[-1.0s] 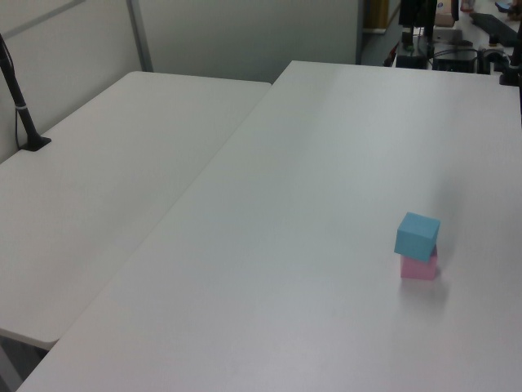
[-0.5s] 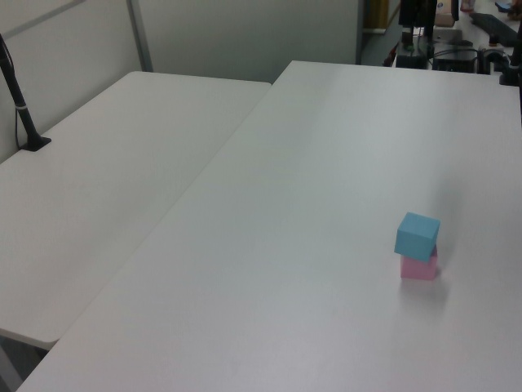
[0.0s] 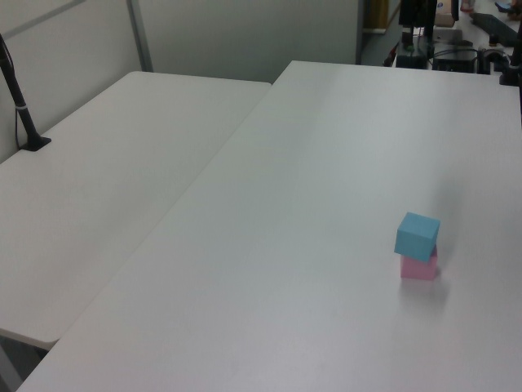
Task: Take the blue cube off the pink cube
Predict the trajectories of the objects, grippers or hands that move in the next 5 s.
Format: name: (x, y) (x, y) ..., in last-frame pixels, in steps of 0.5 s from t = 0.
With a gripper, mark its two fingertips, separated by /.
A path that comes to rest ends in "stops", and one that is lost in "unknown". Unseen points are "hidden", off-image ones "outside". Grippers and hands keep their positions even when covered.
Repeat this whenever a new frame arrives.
blue cube: (418, 237) (418, 237) (418, 237) (418, 237) (418, 237) (416, 237) (411, 213) (405, 157) (407, 133) (400, 145) (400, 145)
gripper: (420, 27)/(408, 42) (420, 43)/(417, 59) (419, 104)/(415, 129) (414, 176)/(409, 204) (418, 208)/(410, 238) (426, 225)/(421, 248) (416, 206)/(414, 225) (410, 146)/(410, 158) (413, 124)/(412, 133) (405, 133)/(404, 145) (409, 108)/(405, 124)

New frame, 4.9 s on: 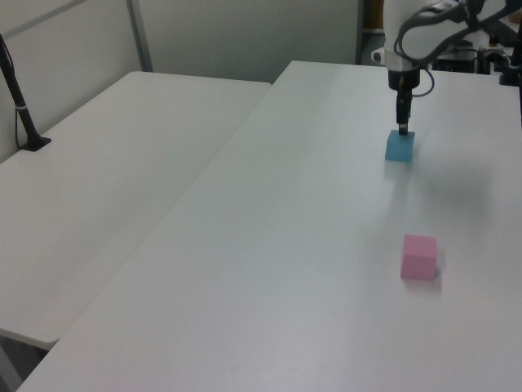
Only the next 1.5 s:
gripper: (407, 117)/(404, 134) (419, 59)/(404, 75) (422, 29)/(410, 45) (409, 29)/(397, 45)

